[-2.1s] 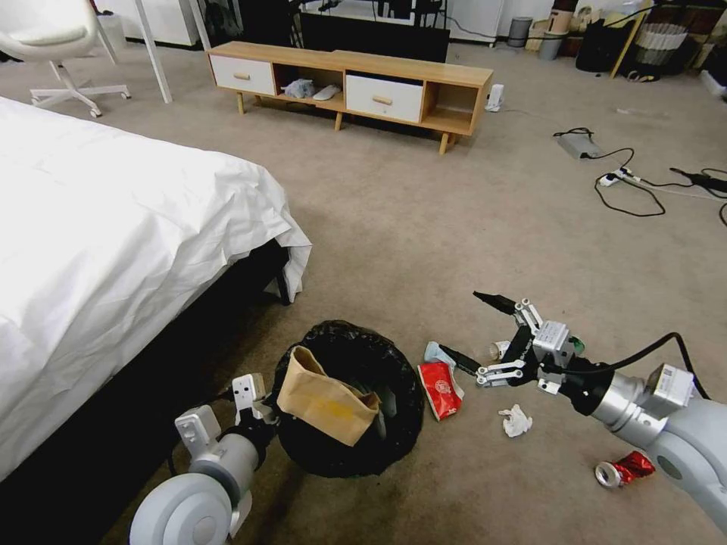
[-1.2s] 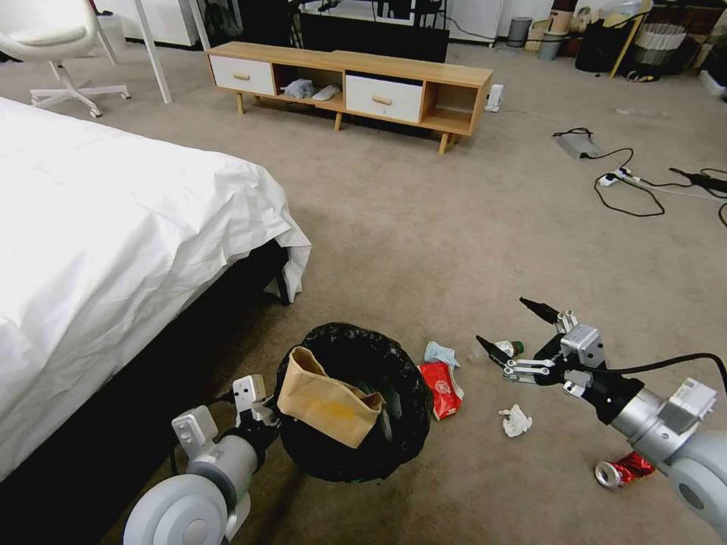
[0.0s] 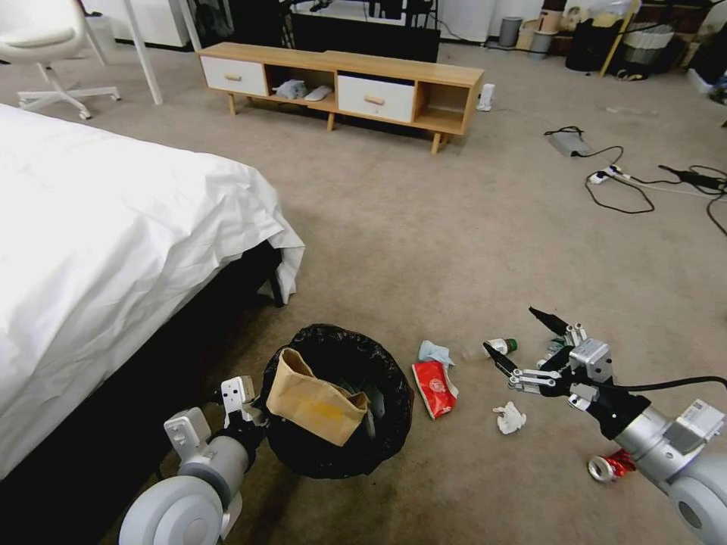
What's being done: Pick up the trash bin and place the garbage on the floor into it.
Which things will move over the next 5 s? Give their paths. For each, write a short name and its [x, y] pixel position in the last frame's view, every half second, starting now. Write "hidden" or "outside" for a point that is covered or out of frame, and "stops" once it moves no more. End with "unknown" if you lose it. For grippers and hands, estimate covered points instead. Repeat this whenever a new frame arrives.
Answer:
crushed red soda can: [616, 464] [608, 458] [608, 458] [618, 480] [617, 479] [624, 491] [628, 497] [631, 502] [619, 493] [599, 475] [578, 458]
robot's right gripper: [519, 335] [518, 333] [516, 328] [514, 326] [513, 325] [513, 327] [539, 328] [598, 354] [599, 362] [606, 376] [610, 390]

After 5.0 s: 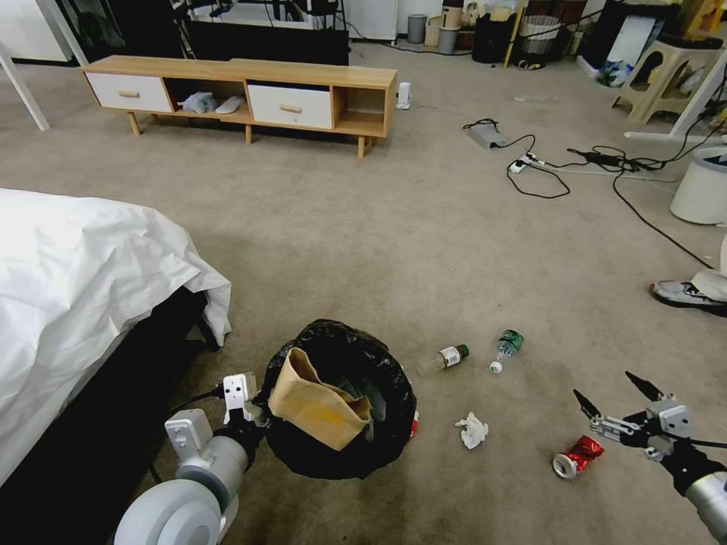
black-lined trash bin: [338, 400] [334, 398] [330, 396] [331, 399] [326, 401] [323, 404] [321, 408] [320, 411] stops
brown paper bag: [316, 402] [313, 400] [310, 398] [312, 401] [309, 403] [306, 406] [304, 409] stops
robot's left gripper: [284, 382] [281, 380] [277, 378] [282, 380] [277, 382] [273, 386] [272, 389] [273, 392] stops
robot's right gripper: [610, 390] [606, 406] [615, 402] [614, 417] [593, 443] [592, 445] [583, 452] [584, 446] [590, 445] [582, 455] [581, 458]

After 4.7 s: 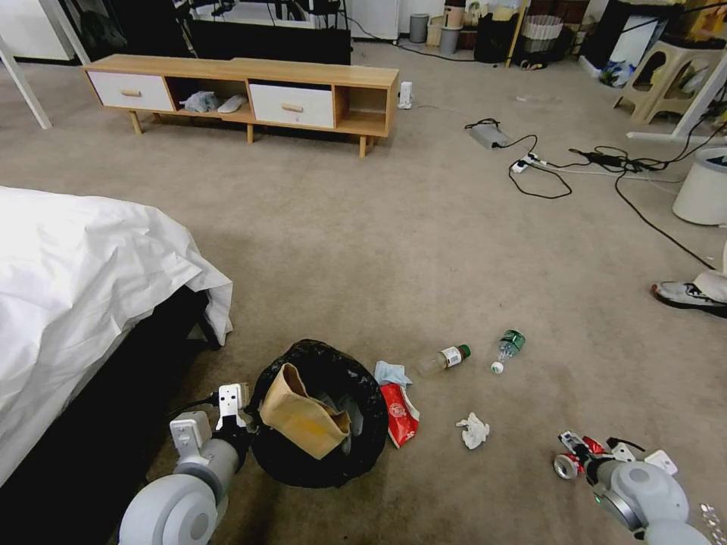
crushed red soda can: [579, 458] [579, 458] [578, 457] [577, 454] [580, 450] [577, 443] [574, 436] [576, 430] [574, 426] [579, 425] [589, 421]
robot's right gripper: [579, 458] [584, 455] [570, 453] [558, 451] [572, 446] [558, 438] [558, 431] [559, 429] [552, 429] [557, 429] [566, 423]

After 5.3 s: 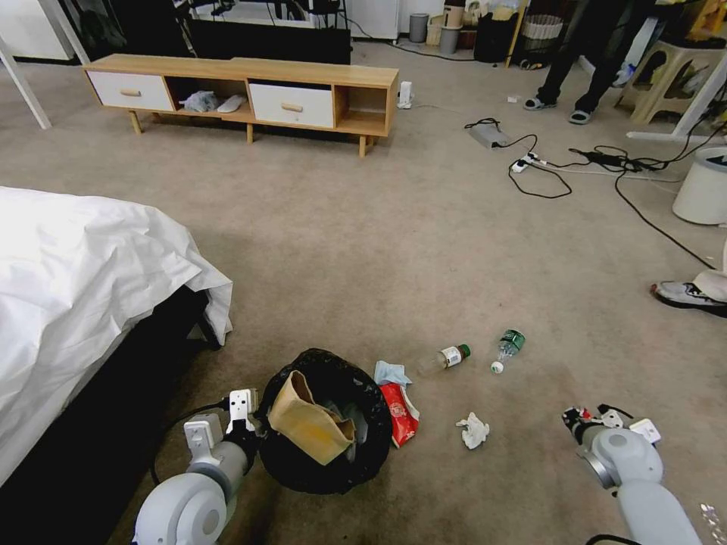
black-lined trash bin: [325, 421] [330, 418] [334, 417] [340, 417] [343, 414] [347, 413] [353, 412] [358, 410] [360, 410] [364, 409] [368, 407]
brown paper bag: [309, 420] [314, 417] [319, 416] [323, 415] [326, 412] [329, 411] [335, 409] [338, 407] [340, 406] [345, 405] [350, 404]
crushed red soda can: [593, 418] [607, 406] [613, 396] [607, 373] [595, 332] [560, 301] [511, 300] [485, 310] [454, 325] [440, 332] [432, 338]
robot's left gripper: [278, 402] [284, 399] [287, 396] [292, 398] [295, 394] [299, 394] [307, 392] [310, 389] [312, 388] [317, 389] [323, 385]
robot's right gripper: [569, 420] [586, 409] [582, 398] [580, 381] [568, 346] [534, 316] [483, 322] [462, 337] [437, 354] [415, 370] [406, 379]

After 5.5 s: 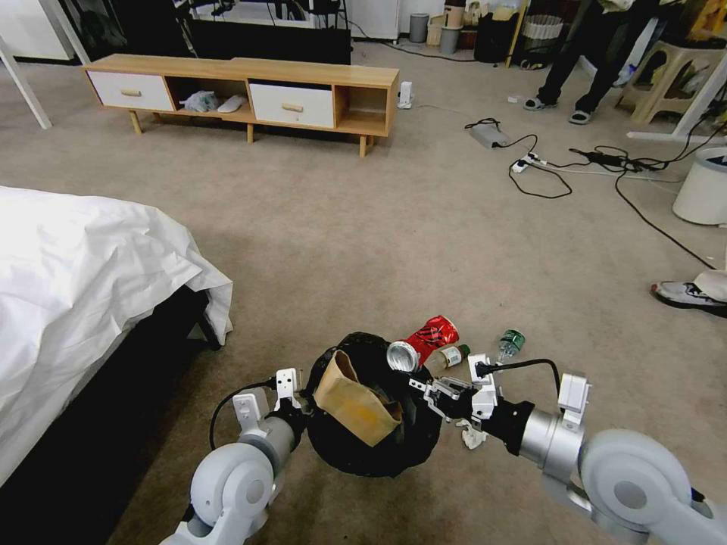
black-lined trash bin: [373, 405] [374, 404] [376, 402] [379, 399] [382, 401] [386, 402] [387, 402] [386, 402] [359, 408] [345, 414] [343, 414]
brown paper bag: [354, 402] [355, 400] [355, 399] [358, 394] [375, 386] [375, 388] [379, 389] [378, 389] [353, 397] [338, 402] [335, 401]
crushed red soda can: [423, 343] [412, 360] [402, 377] [391, 398] [388, 403] [385, 404] [372, 414] [373, 415] [349, 422] [334, 428] [331, 428]
robot's left gripper: [325, 384] [328, 386] [327, 383] [329, 380] [334, 382] [336, 382] [337, 382] [336, 381] [317, 387] [295, 398] [292, 397]
robot's right gripper: [409, 377] [404, 382] [392, 411] [380, 435] [377, 440] [378, 437] [375, 436] [381, 439] [406, 412] [448, 370] [494, 364]

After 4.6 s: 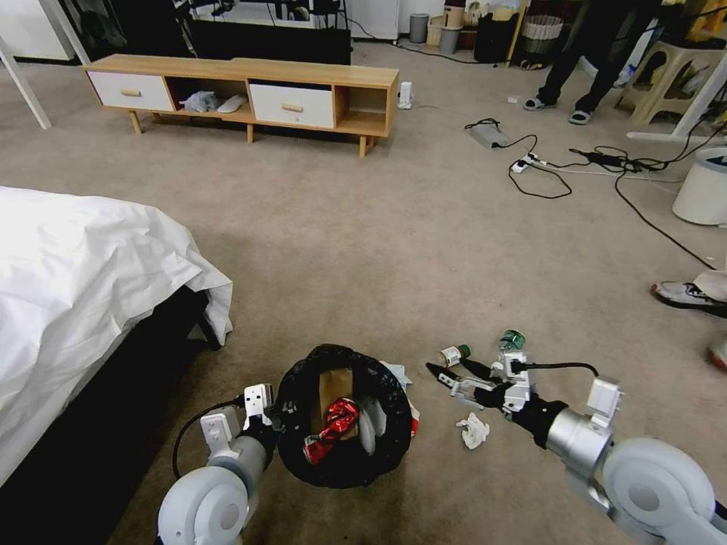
black-lined trash bin: [343, 416] [343, 413] [342, 410] [341, 409] [339, 407] [338, 406] [338, 405] [340, 402] stops
brown paper bag: [336, 403] [335, 401] [334, 397] [333, 397] [332, 396] [332, 395] [332, 394] [332, 390] stops
crushed red soda can: [332, 429] [331, 428] [329, 425] [329, 424] [328, 423] [327, 422] [327, 420] [328, 417] stops
robot's left gripper: [292, 399] [292, 397] [291, 394] [291, 393] [290, 392] [288, 390] [288, 389] [288, 385] stops
robot's right gripper: [458, 367] [501, 366] [514, 372] [512, 374] [513, 372] [512, 368] [518, 367] [541, 389] [539, 411] [536, 433] [521, 452]

